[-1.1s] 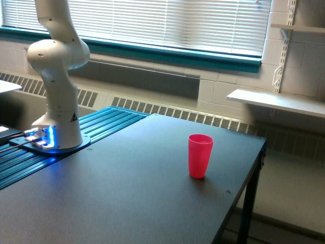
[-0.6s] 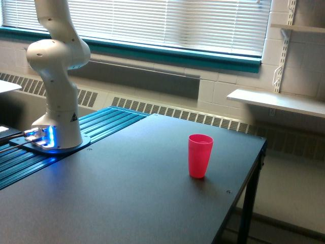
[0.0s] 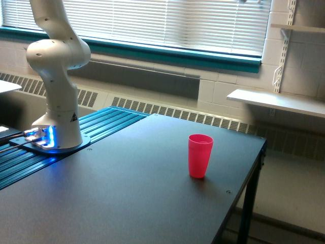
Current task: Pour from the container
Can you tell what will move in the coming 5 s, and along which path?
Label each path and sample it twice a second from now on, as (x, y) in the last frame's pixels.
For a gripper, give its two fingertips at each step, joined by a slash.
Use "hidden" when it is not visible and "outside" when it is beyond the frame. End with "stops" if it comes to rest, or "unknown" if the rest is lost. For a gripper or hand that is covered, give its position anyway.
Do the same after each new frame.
clear plastic cup: hidden (230, 9) (219, 23) (206, 46) (198, 63) (196, 76) (195, 85) (195, 92) (196, 99) (195, 103) (195, 106)
wrapped candies: hidden (222, 15) (208, 35) (193, 53) (185, 69) (188, 80) (189, 87) (190, 93) (191, 99) (191, 104) (191, 110)
gripper: outside outside (218, 23)/(219, 23) (206, 43)/(207, 42) (195, 60)/(197, 60) (194, 76)/(195, 75) (191, 83)/(193, 82) (192, 89)/(194, 89) (192, 97)/(194, 97) (194, 97)/(196, 97) (191, 104)/(193, 104)

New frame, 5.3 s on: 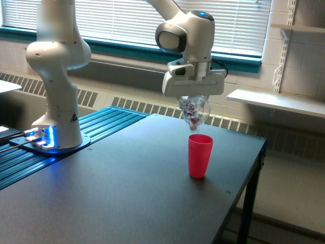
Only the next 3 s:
wrapped candies: (191, 113) (190, 114) (194, 116) (195, 117) (193, 121) (194, 129) (197, 135)

